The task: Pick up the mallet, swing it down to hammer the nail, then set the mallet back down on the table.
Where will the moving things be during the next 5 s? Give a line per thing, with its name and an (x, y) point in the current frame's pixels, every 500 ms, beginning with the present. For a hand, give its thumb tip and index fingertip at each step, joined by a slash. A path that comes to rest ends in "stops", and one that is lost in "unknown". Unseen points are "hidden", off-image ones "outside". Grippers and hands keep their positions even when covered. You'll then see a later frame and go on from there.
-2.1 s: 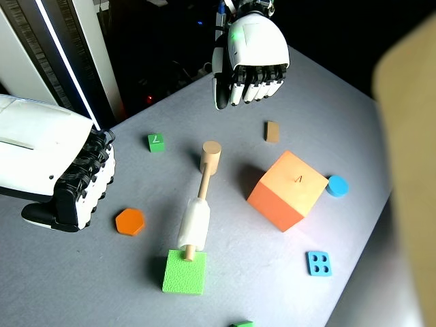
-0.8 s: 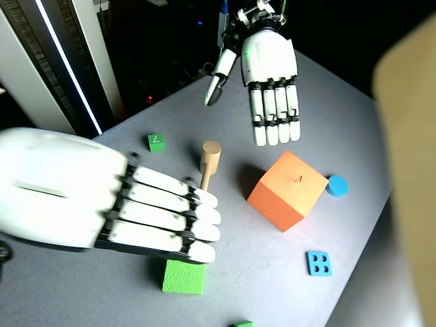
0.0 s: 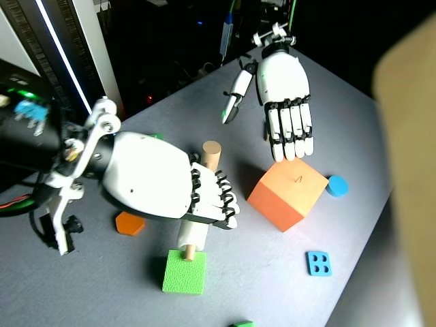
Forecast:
wooden mallet with white grip: (200, 202) (200, 202) (200, 202) (200, 202) (200, 202) (200, 202) (200, 202) (185, 203) (171, 209) (187, 217) (215, 219)
left robot hand: (174, 167)/(223, 185) (182, 182)/(226, 200) (191, 198)/(228, 215) (196, 202)/(232, 218) (193, 198)/(230, 213) (193, 198)/(227, 212) (194, 198)/(213, 207) (185, 196)/(196, 203) (172, 198)/(187, 203) (193, 198)/(215, 205) (225, 196)/(249, 200)
right robot hand: (224, 123)/(279, 160) (226, 127)/(281, 164) (228, 131)/(284, 168) (227, 134)/(284, 169) (227, 134)/(284, 169) (228, 134)/(284, 169) stops

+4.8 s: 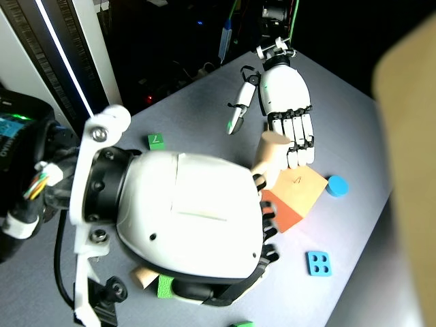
wooden mallet with white grip: (208, 217) (225, 223) (248, 203) (261, 200) (255, 208) (230, 210) (179, 196) (175, 181) (196, 171) (202, 172) (203, 177)
small thin nail: (300, 179) hidden hidden hidden hidden hidden (293, 186) stops
left robot hand: (218, 193)/(242, 198) (235, 201)/(259, 204) (254, 188)/(274, 197) (264, 187)/(283, 198) (257, 195)/(274, 206) (234, 195)/(251, 205) (186, 179)/(199, 191) (185, 167)/(194, 179) (203, 160)/(212, 173) (208, 162)/(217, 175) (206, 166)/(224, 180)
right robot hand: (230, 134)/(284, 168) (232, 134)/(283, 168) (232, 134)/(283, 169) (232, 134)/(283, 169) (233, 134)/(284, 169) (232, 134)/(284, 169) (234, 135)/(286, 170) (239, 130)/(292, 168) (240, 116)/(294, 157) (229, 111)/(280, 153) (223, 109)/(273, 151)

